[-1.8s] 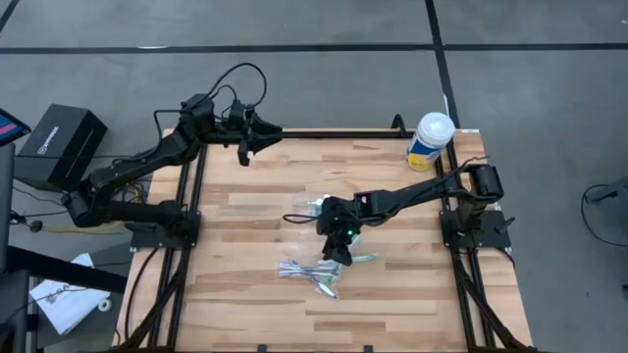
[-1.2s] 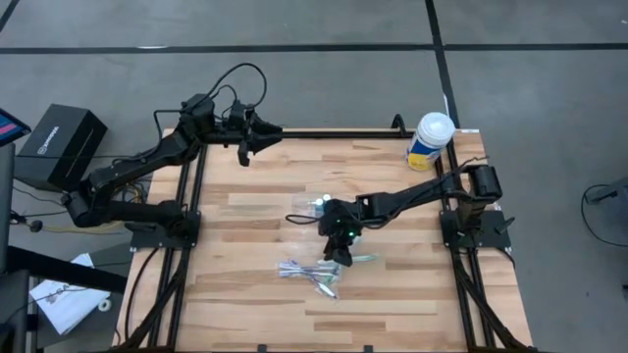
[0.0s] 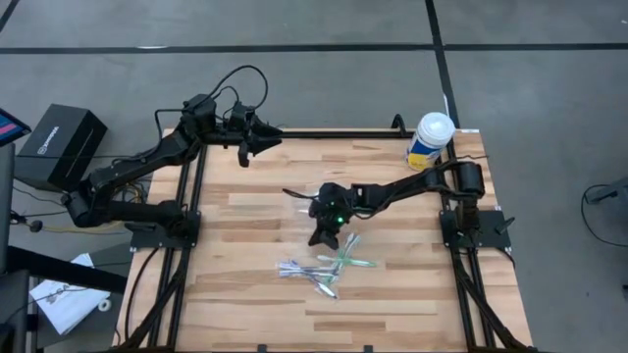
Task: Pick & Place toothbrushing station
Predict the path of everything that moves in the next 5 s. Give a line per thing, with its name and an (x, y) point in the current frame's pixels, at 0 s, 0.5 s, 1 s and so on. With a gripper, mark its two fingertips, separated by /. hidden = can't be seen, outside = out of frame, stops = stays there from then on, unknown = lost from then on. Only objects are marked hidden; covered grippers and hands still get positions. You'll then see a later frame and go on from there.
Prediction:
green wrapped toothbrush: (347, 261) (347, 261) (347, 261) (347, 261) (346, 260) (341, 258) (337, 256) (322, 246) (291, 197) (306, 121) (340, 126)
robot's left gripper: (282, 133)/(282, 141) (282, 132)/(281, 140) (281, 131)/(280, 139) (281, 133)/(280, 141) (281, 133)/(280, 141) (281, 133)/(280, 142) (280, 136)/(280, 144) (280, 136)/(280, 143) (281, 131)/(280, 139) (279, 122)/(279, 130) (278, 118)/(278, 126)
robot's right gripper: (309, 246)/(309, 245) (317, 263)/(316, 259) (325, 265)/(325, 260) (324, 262)/(324, 256) (325, 255)/(326, 248) (323, 264)/(323, 258) (319, 260)/(319, 259) (295, 244)/(295, 244) (271, 188)/(271, 188) (292, 101)/(292, 101) (339, 95)/(339, 95)

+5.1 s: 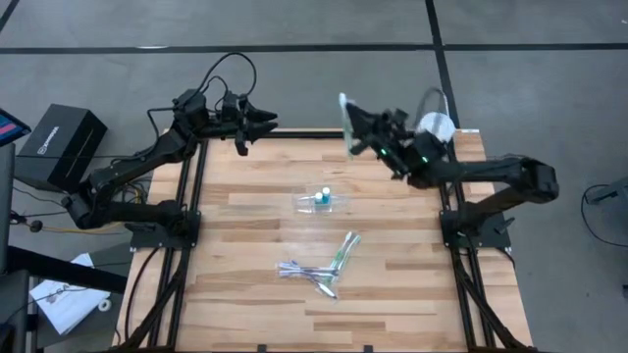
green wrapped toothbrush: (346, 126) (366, 148) (343, 162) (331, 167) (330, 171) (330, 173) (334, 180) stops
robot's left gripper: (277, 116)/(277, 124) (278, 116)/(278, 124) (285, 121)/(285, 129) (282, 118)/(283, 126) (282, 118)/(283, 127) (283, 118)/(283, 127) (283, 119)/(283, 128) (283, 119)/(283, 128) (283, 120)/(283, 129) (283, 125)/(282, 133) (275, 127)/(270, 135)
robot's right gripper: (347, 104)/(347, 104) (369, 130)/(369, 130) (341, 143)/(341, 143) (329, 151)/(329, 151) (328, 154)/(328, 154) (328, 156)/(328, 156) (334, 165)/(334, 165) (330, 168)/(333, 167) (329, 168)/(335, 165) (354, 146)/(357, 141) (376, 118)/(382, 108)

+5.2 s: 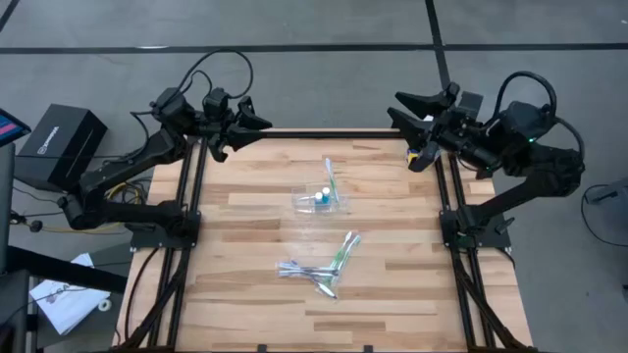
lavender wrapped toothbrush: (309, 269) (309, 269) (309, 269) (309, 269) (309, 269) (309, 269) (309, 269) (309, 269) (309, 269) (309, 270) (311, 254)
robot's left gripper: (271, 125)/(266, 134) (283, 152)/(280, 160) (284, 193)/(283, 202) (275, 237)/(272, 245) (287, 256)/(286, 265) (287, 262)/(287, 270) (285, 263)/(286, 271) (279, 259)/(280, 267) (280, 260)/(281, 269) (280, 268)/(280, 269) (284, 267)/(284, 267)
robot's right gripper: (389, 110)/(395, 97) (378, 132)/(385, 119) (373, 124)/(380, 112) (373, 113)/(380, 102) (371, 132)/(373, 118) (371, 137)/(372, 124) (372, 142)/(372, 128) stops

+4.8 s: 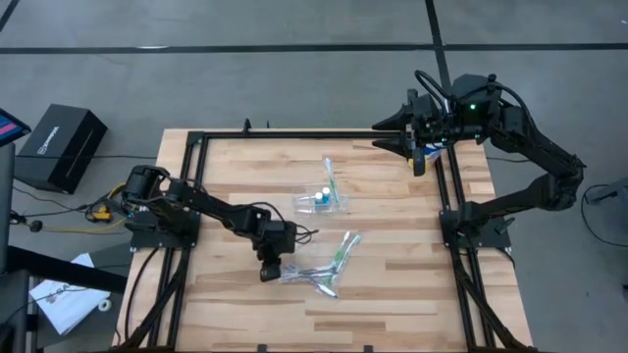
lavender wrapped toothbrush: (308, 272) (315, 227) (305, 210) (301, 210) (299, 201) (294, 204) (296, 200) (301, 199) stops
robot's left gripper: (279, 274)/(279, 274) (292, 242)/(292, 242) (289, 224)/(289, 224) (285, 224)/(285, 224) (284, 205)/(284, 205) (277, 211)/(277, 211) (278, 197)/(278, 197) (289, 198)/(289, 198) (288, 192)/(292, 187) (283, 196)/(290, 185) (284, 173)/(282, 169)
robot's right gripper: (372, 143)/(372, 129) (372, 141)/(371, 126) (371, 140)/(371, 125) (372, 134)/(371, 118) (373, 136)/(371, 119) (373, 136)/(371, 119) (373, 135)/(371, 118) (372, 134)/(370, 118) (373, 131)/(371, 115) (373, 130)/(371, 113) (373, 121)/(372, 105)

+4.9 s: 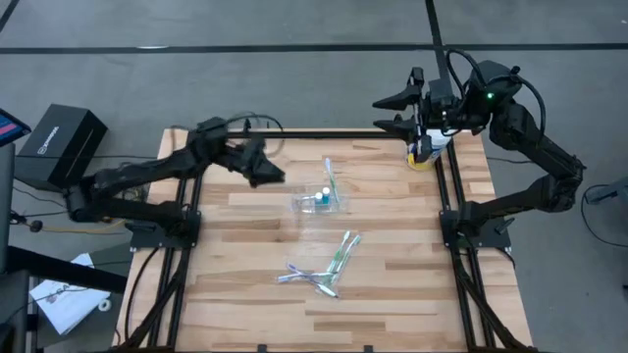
purple wrapped toothbrush: (307, 277) (307, 277) (307, 277) (307, 277) (307, 277) (308, 276) (310, 274) (307, 241) (295, 199) (290, 212) (285, 211)
robot's left gripper: (285, 182)/(285, 176) (291, 193)/(289, 196) (297, 241)/(298, 251) (284, 275)/(284, 285) (281, 275)/(282, 286) (281, 275)/(282, 283) (280, 291)/(280, 291) (283, 252)/(283, 252) (276, 212)/(276, 212) (270, 232)/(270, 231) (268, 221)/(268, 221)
robot's right gripper: (373, 122)/(372, 106) (368, 113)/(367, 99) (365, 118)/(364, 106) (367, 124)/(364, 112) (367, 124)/(364, 112) (367, 124)/(364, 112) (367, 124)/(364, 112) (367, 123)/(364, 110) (367, 130)/(362, 116) (367, 141)/(361, 126) (368, 145)/(362, 128)

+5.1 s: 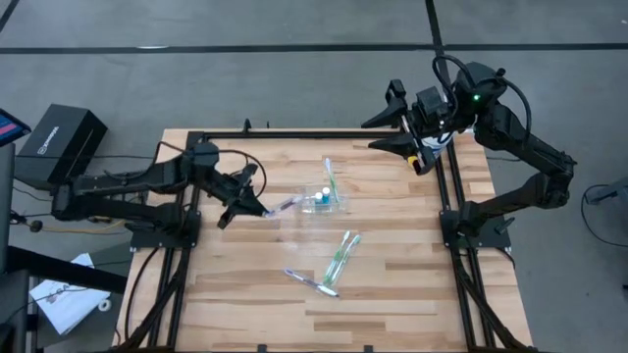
purple wrapped toothbrush: (284, 207) (283, 198) (286, 198) (290, 200) stops
robot's left gripper: (267, 215)/(267, 215) (267, 201)/(267, 201) (272, 199)/(272, 198) (276, 203)/(276, 203) (279, 197)/(279, 197) (280, 193)/(281, 192) (283, 191)/(287, 185) (279, 198)/(288, 185) (276, 215)/(286, 205) (280, 179)/(283, 175) (270, 173)/(269, 176)
robot's right gripper: (368, 144)/(362, 128) (368, 138)/(362, 122) (368, 132)/(363, 116) (368, 132)/(363, 116) (368, 132)/(363, 116) (368, 132)/(363, 116) (369, 128)/(364, 112) (369, 128)/(364, 111) (371, 122)/(366, 106) stops

